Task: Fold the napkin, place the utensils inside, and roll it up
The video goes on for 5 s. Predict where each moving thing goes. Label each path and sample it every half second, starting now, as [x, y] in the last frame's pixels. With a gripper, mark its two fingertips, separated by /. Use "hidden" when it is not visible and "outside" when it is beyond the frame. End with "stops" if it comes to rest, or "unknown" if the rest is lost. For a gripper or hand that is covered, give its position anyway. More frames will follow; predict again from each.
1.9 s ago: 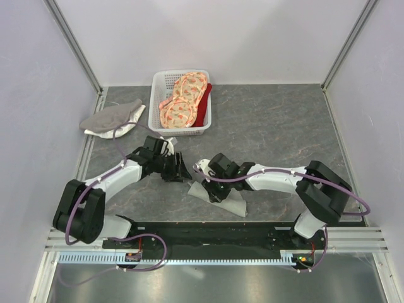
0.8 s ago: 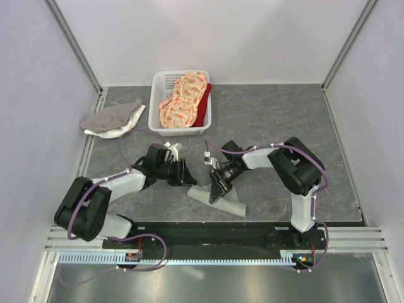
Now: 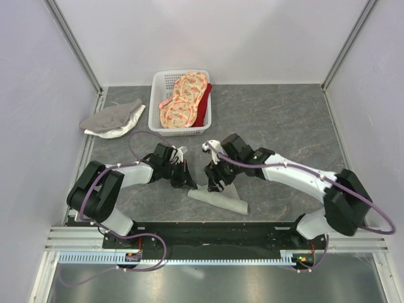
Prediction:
rolled grey napkin: [219, 199] [219, 199] [219, 199] [219, 200] [218, 200] [218, 200] [217, 201] [217, 201] [218, 199] [215, 200] [209, 201]
robot's left gripper: [197, 188]/[197, 188] [197, 188]/[197, 188] [197, 188]/[197, 188] [194, 187]/[198, 185] [180, 178]/[189, 175] [187, 186]/[194, 184] [193, 188]/[193, 188] [194, 187]/[194, 187] [194, 186]/[194, 186] [183, 175]/[192, 172] [181, 184]/[190, 182]
robot's right gripper: [209, 190]/[217, 180] [211, 202]/[216, 193] [212, 205]/[216, 196] [213, 199]/[216, 194] [211, 203]/[212, 201] [211, 202]/[212, 201] [209, 202]/[212, 200] [206, 197]/[213, 184] [213, 206]/[219, 194] [211, 205]/[213, 201] [207, 204]/[208, 203]

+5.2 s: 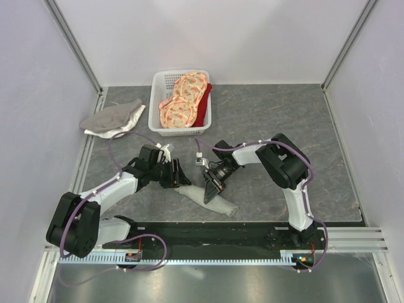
rolled grey napkin: [208, 199] [210, 198] [213, 190] [213, 191] [213, 191] [209, 194] [210, 196] [212, 197] [213, 198] [214, 195] [215, 193]
robot's left gripper: [183, 185]/[191, 183] [188, 188]/[188, 188] [191, 185]/[191, 185] [192, 184]/[192, 184] [189, 180]/[197, 176] [176, 172]/[187, 170] [179, 181]/[187, 179] [184, 183]/[191, 182] [190, 186]/[192, 186] [192, 186]/[192, 186] [193, 183]/[193, 183]
robot's right gripper: [205, 202]/[207, 202] [205, 199]/[208, 200] [203, 186]/[212, 173] [209, 199]/[217, 183] [211, 193]/[214, 188] [207, 199]/[209, 197] [208, 199]/[210, 198] [208, 200]/[210, 199] [209, 200]/[211, 200] [208, 198]/[213, 197] [207, 192]/[216, 177]

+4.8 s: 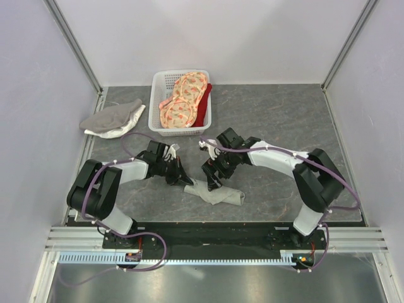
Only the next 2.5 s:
rolled grey napkin: [215, 193] [215, 193] [215, 192] [215, 189] [216, 180] [216, 179]
robot's left gripper: [192, 184]/[192, 184] [193, 182]/[193, 182] [192, 180]/[194, 178] [173, 173]/[182, 165] [165, 166]/[175, 159] [163, 162]/[173, 156]
robot's right gripper: [209, 189]/[218, 178] [206, 198]/[214, 181] [209, 196]/[215, 187] [210, 192]/[215, 186] [210, 181]/[218, 174] [203, 179]/[218, 168]

